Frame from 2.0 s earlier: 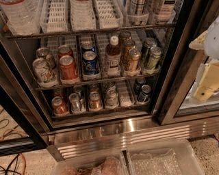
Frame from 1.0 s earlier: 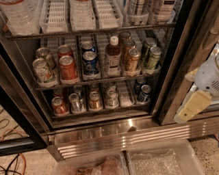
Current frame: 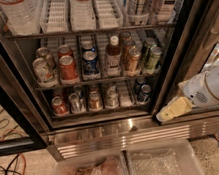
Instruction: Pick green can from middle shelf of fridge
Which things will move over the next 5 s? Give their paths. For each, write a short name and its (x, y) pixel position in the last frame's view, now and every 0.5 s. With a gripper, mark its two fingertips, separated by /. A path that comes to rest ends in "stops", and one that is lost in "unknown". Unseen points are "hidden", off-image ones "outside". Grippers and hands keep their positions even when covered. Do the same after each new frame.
robot gripper: (158, 118)/(179, 85) (148, 108)/(174, 80) (134, 99)/(168, 75) (134, 95)/(169, 72) (127, 90)/(166, 70) (124, 87)/(165, 73) (123, 85)/(167, 77) (125, 84)/(169, 77) (123, 85)/(168, 78) (121, 85)/(163, 77) (122, 84)/(157, 77)

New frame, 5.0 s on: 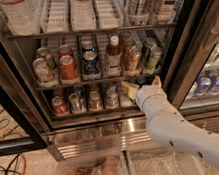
robot gripper: (122, 84)/(157, 77) (126, 81)/(159, 75) (130, 78)/(161, 73) (134, 75)/(162, 72) (137, 72)/(161, 70) (140, 70)/(160, 68) (141, 67)/(160, 66) (142, 64)/(161, 63) (143, 62)/(162, 62) (144, 60)/(163, 60) (144, 59)/(164, 59)

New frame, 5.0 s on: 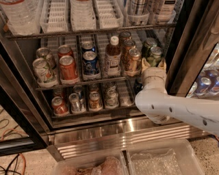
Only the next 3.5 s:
green can: (153, 59) (153, 59) (153, 59) (153, 59) (153, 58) (154, 56) (154, 63) (155, 69)
robot gripper: (144, 59)/(164, 59) (144, 59)/(163, 59) (144, 59)/(163, 58) (144, 59)/(163, 58) (144, 58)/(164, 56) (144, 58)/(165, 55) (141, 64)/(165, 61) (143, 72)/(167, 68)

